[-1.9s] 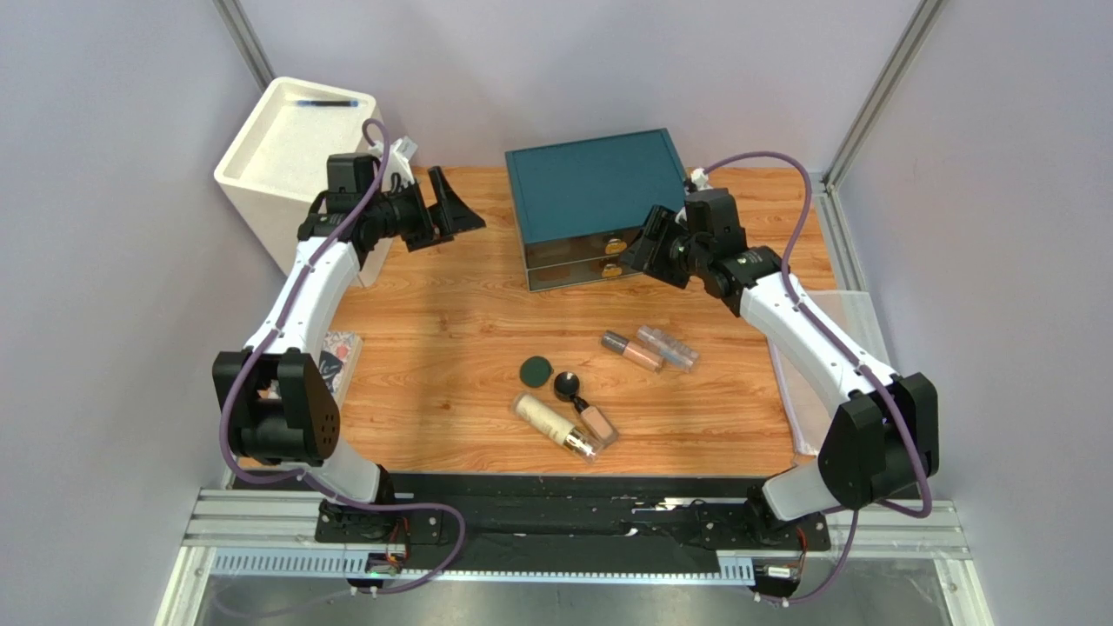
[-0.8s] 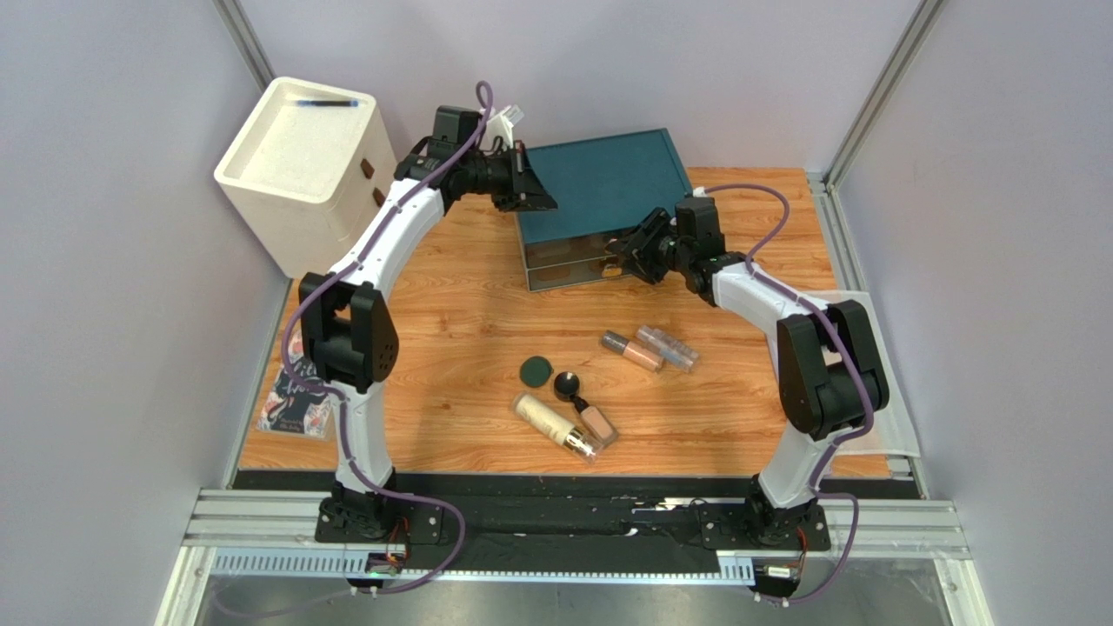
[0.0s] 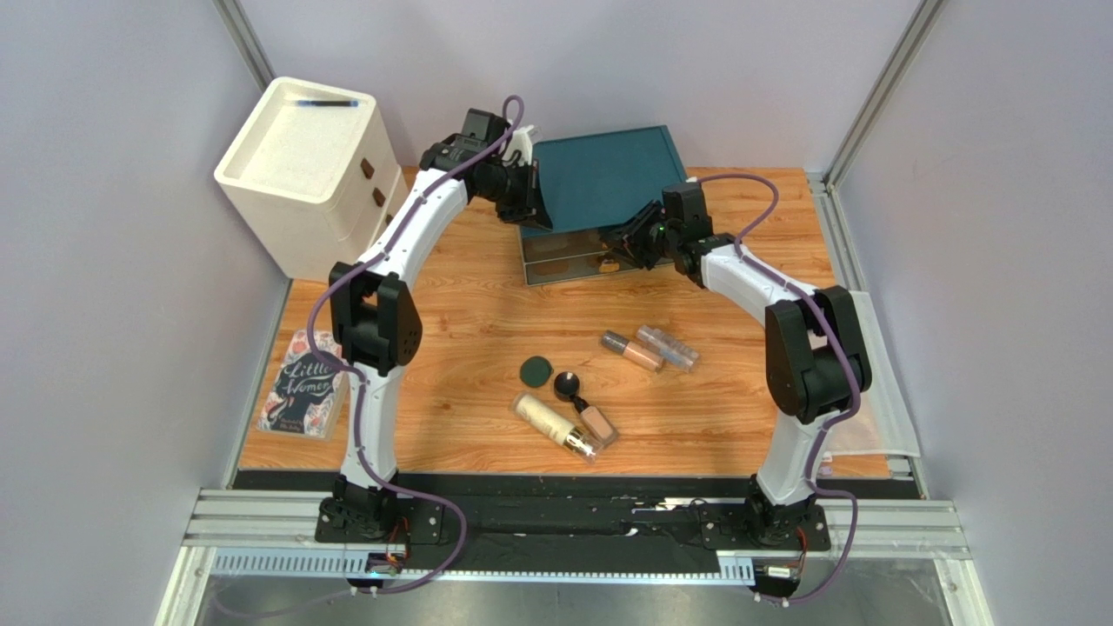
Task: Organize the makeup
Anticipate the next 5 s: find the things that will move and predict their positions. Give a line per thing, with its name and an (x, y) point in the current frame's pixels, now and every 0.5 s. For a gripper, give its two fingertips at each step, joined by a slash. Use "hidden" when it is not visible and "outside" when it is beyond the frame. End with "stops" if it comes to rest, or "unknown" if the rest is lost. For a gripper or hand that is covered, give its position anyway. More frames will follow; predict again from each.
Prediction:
clear drawer with gold handle: (607, 259) (616, 260) (627, 267) (635, 273) stops
robot's right gripper: (607, 240)/(613, 248) (620, 256)/(622, 259) (633, 278)/(636, 281) (633, 289)/(657, 303) (626, 346)/(659, 343) (647, 369)/(681, 360) (665, 365)/(700, 355) (665, 357)/(699, 346) (649, 346)/(684, 335) (686, 348)/(722, 339) (669, 341)/(700, 331)

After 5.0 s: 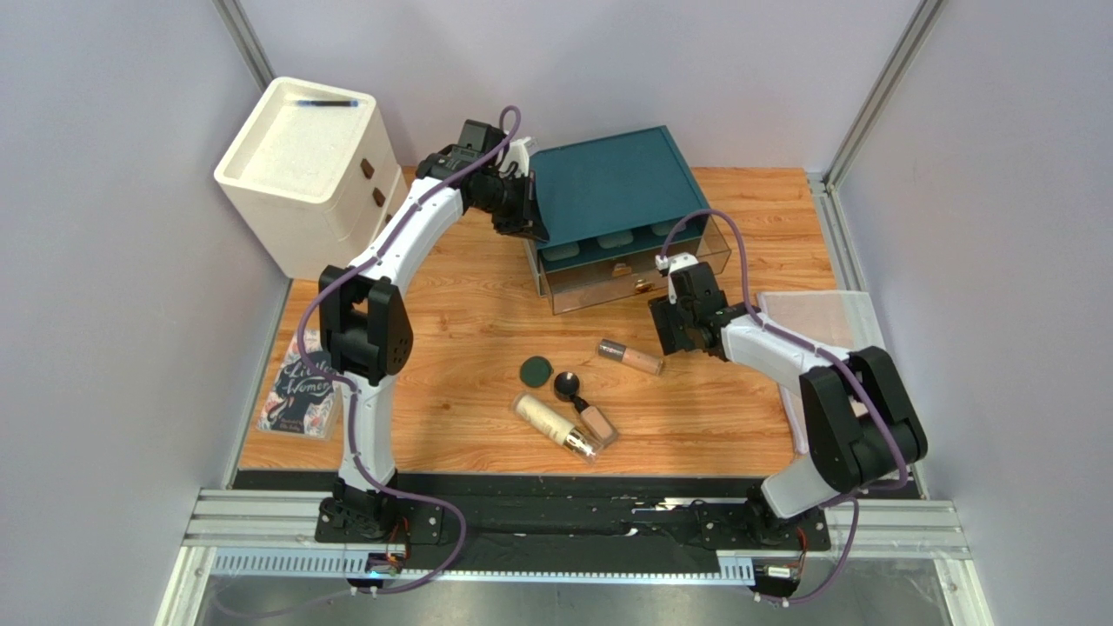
clear plastic bottle: hidden (671, 325) (682, 341) (693, 351) (701, 348) (704, 344) (708, 317) (697, 262) (658, 214) (625, 211) (616, 218)
robot's left gripper: (547, 238)/(547, 238) (546, 237)/(546, 237) (546, 237)/(546, 237) (545, 237)/(545, 237) (543, 241)/(543, 241) (544, 243)/(544, 243) (554, 244)/(554, 244) (562, 261)/(562, 261) (565, 273)/(565, 273) (570, 286)/(570, 286) (571, 290)/(571, 290)
robot's right gripper: (669, 341)/(700, 331) (673, 333)/(677, 332) (675, 354)/(682, 351) (687, 357)/(688, 356) (691, 359)/(715, 354) (700, 357)/(717, 354) (704, 345)/(722, 343) (698, 279)/(716, 278) (646, 226)/(664, 224) (620, 236)/(637, 233) (615, 240)/(632, 236)

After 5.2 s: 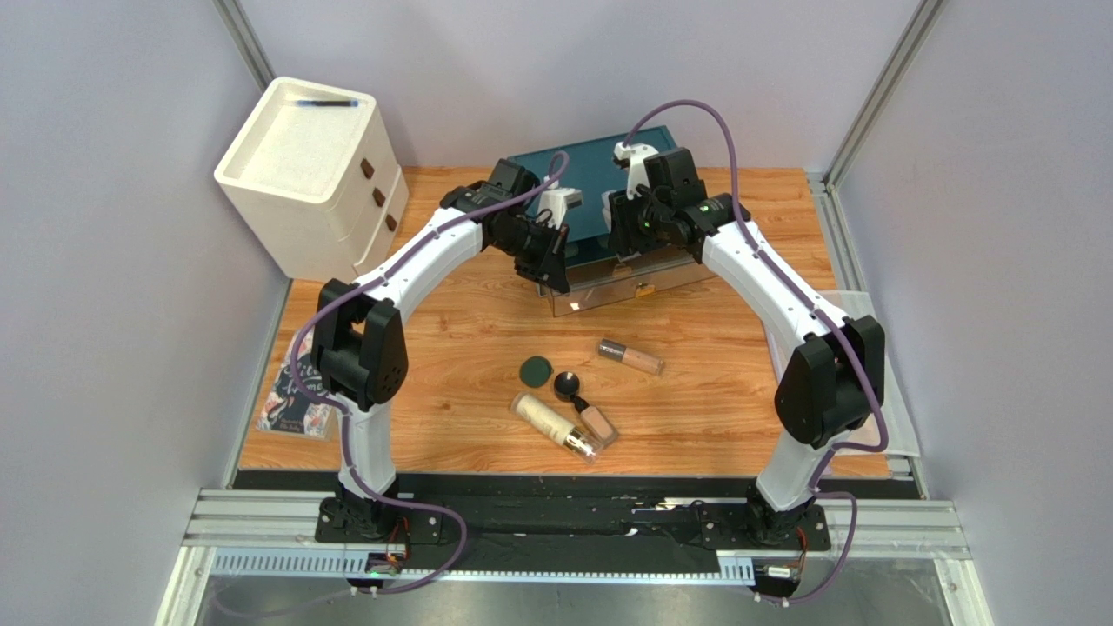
clear plastic bottle: (614, 221) (612, 243) (610, 255) (603, 273) stops
robot's left gripper: (570, 292)/(570, 292) (575, 260)/(575, 260) (556, 227)/(556, 227) (555, 236)/(555, 236) stops
robot's right gripper: (616, 245)/(632, 239) (618, 266)/(632, 256) (617, 275)/(633, 265) (610, 257)/(652, 231) (580, 364)/(609, 332) (585, 430)/(612, 399) (575, 440)/(600, 413) (572, 440)/(596, 415) (587, 418)/(616, 388) (610, 431)/(637, 400) (596, 424)/(616, 400)

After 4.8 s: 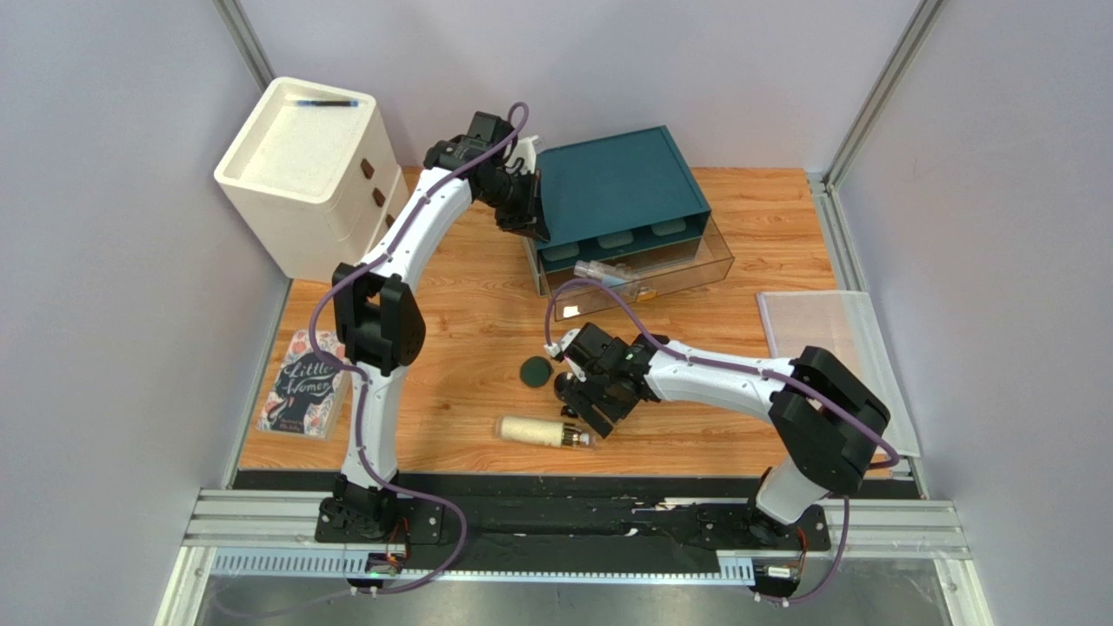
square foundation bottle with black cap: (590, 410) hidden hidden hidden (642, 259) hidden (647, 261) (647, 261) (647, 261) hidden hidden
cream bottle with gold pump: (546, 431) (545, 433) (547, 422) (547, 422) (546, 427) (546, 427) (549, 424) (547, 425) (550, 405) (574, 335) (584, 254)
small black round jar: (567, 384) (568, 327) (569, 315) (569, 315) (569, 315) (569, 315) (569, 315) (569, 315) (569, 315) hidden (569, 315)
robot's right gripper: (601, 427)/(627, 395) (599, 420)/(606, 411) (611, 364)/(620, 354) (628, 259)/(640, 254) (629, 276)/(676, 259) (613, 308)/(656, 282) (560, 433)/(581, 390) (555, 442)/(565, 415) (560, 430)/(567, 414) (577, 341)/(585, 323) (621, 245)/(631, 228)

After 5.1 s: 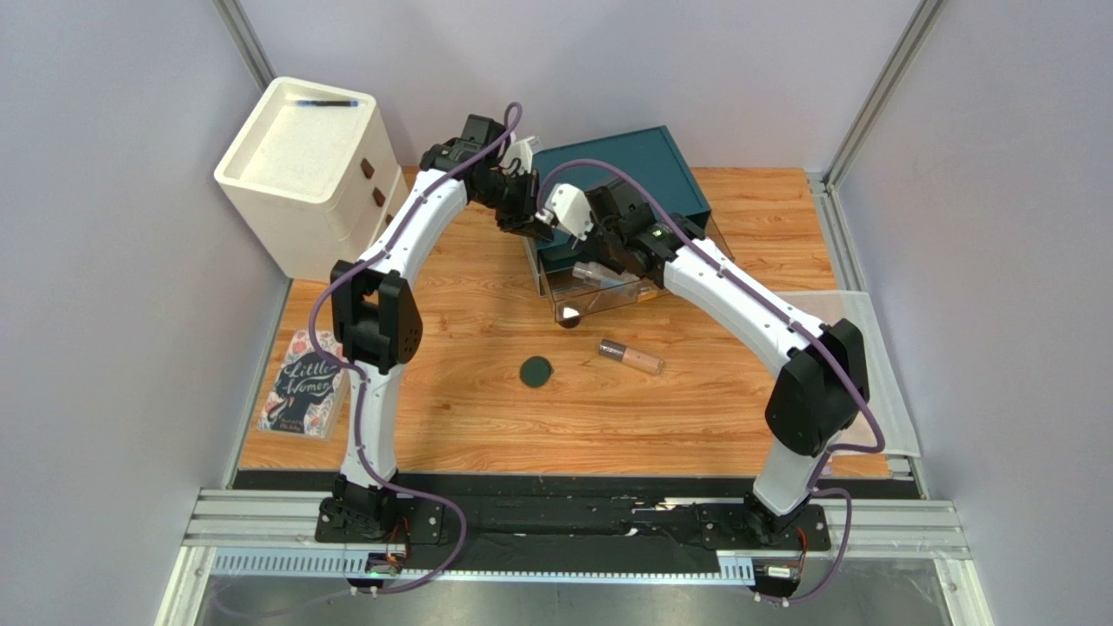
cream bottle with gold pump: (584, 233) (583, 242) (600, 252) (605, 252) (606, 260) (607, 261) (605, 253) stops
robot's right gripper: (614, 250)/(623, 233) (604, 263)/(629, 219) (613, 246)/(644, 204) (628, 237)/(675, 207) (625, 374)/(664, 348) (620, 378)/(658, 354) (619, 366)/(645, 349) (625, 352)/(656, 334) (639, 370)/(674, 363) (633, 358)/(667, 352) (622, 374)/(653, 366)

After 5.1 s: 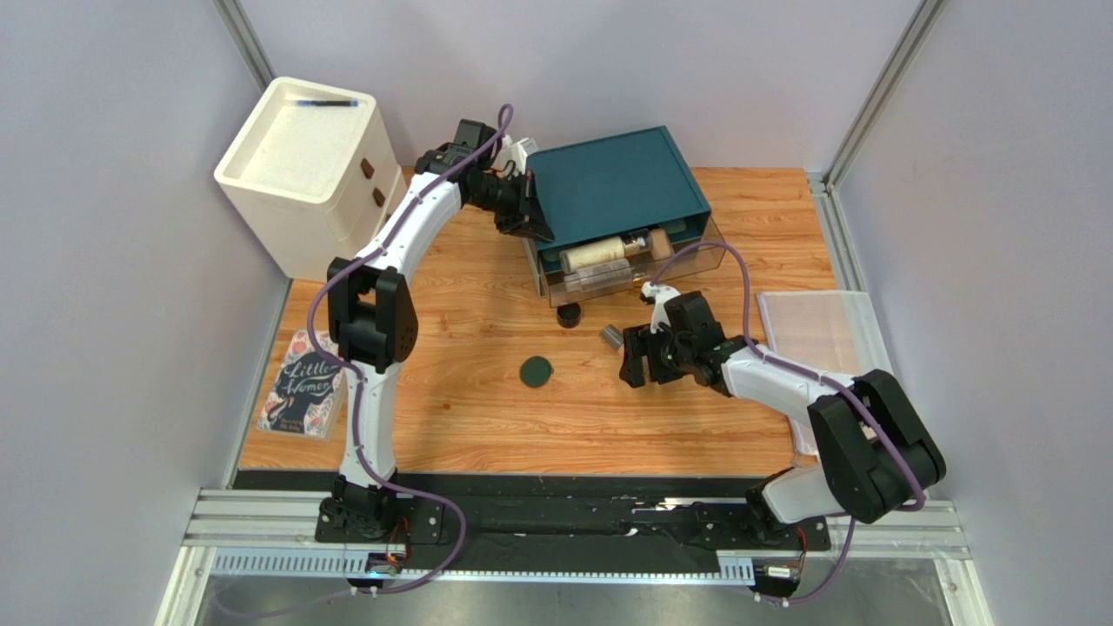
peach tube with gray cap: (626, 349) (629, 348) hidden (612, 350) (610, 290) (627, 211) (615, 239) (619, 257) stops
robot's right gripper: (620, 376)/(652, 367) (620, 360)/(651, 350) (620, 374)/(629, 370) (618, 379)/(628, 374) (619, 311)/(629, 303) (646, 236)/(656, 227) (627, 258)/(635, 249) (623, 261)/(640, 240) (650, 223)/(659, 217) (644, 276)/(645, 276) (634, 307)/(635, 307)

